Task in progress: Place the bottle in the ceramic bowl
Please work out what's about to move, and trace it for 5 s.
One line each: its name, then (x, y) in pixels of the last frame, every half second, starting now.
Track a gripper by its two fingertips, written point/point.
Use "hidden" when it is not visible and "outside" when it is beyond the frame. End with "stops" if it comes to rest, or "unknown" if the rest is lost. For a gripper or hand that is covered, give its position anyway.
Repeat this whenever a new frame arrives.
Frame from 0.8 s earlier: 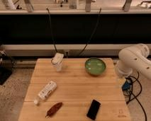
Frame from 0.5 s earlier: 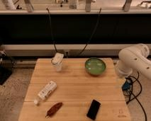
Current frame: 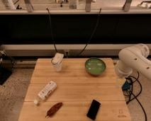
robot's right gripper: (117, 89)/(113, 71) (117, 89)/(113, 71) (116, 89)/(111, 71) (107, 88)/(101, 71) (100, 88)/(92, 72) (95, 88)/(86, 73) (87, 88)/(77, 73) (81, 88)/(70, 75) (78, 90)/(66, 79) (76, 91)/(64, 81) (73, 93)/(60, 85)

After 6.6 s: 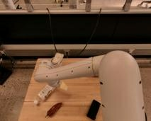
clear plastic bottle with white label: (46, 92) (46, 92) (46, 93) (47, 94) (48, 95) (49, 97) (52, 95) (56, 93) (59, 91) (63, 89) (67, 87)
robot's right gripper: (67, 91)/(52, 86) (64, 91)/(49, 86) (60, 92)/(45, 88) (58, 94)/(44, 90) (52, 94)/(48, 93) (52, 93)/(51, 93) (55, 90)/(54, 89) (59, 87)/(57, 86) (63, 85)/(62, 84) (70, 83)/(68, 82) (75, 81)/(74, 80)

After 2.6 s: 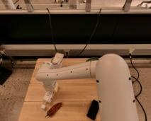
clear plastic bottle with white label: (49, 97) (53, 95) (56, 93) (60, 91) (64, 89) (68, 87) (72, 84) (75, 82) (79, 80) (83, 78) (87, 76)
robot's right gripper: (52, 93)/(51, 92) (57, 89)/(55, 89) (60, 86)/(58, 86) (64, 85)/(63, 84) (71, 82)/(70, 82) (76, 81)/(74, 80) (78, 79)/(77, 79) (80, 78)/(78, 77) (83, 77)/(82, 76) (87, 76)/(86, 75) (90, 75)/(89, 74)

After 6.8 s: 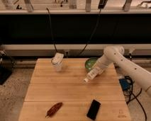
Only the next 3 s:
clear plastic bottle with white label: (93, 73) (95, 73) (96, 73) (96, 70) (95, 68) stops
robot's right gripper: (96, 73)/(95, 72) (98, 72)/(96, 71) (99, 72)/(98, 71) (99, 70)/(98, 69) (98, 68)/(97, 67) (98, 69)/(96, 66) (100, 72)/(92, 64)

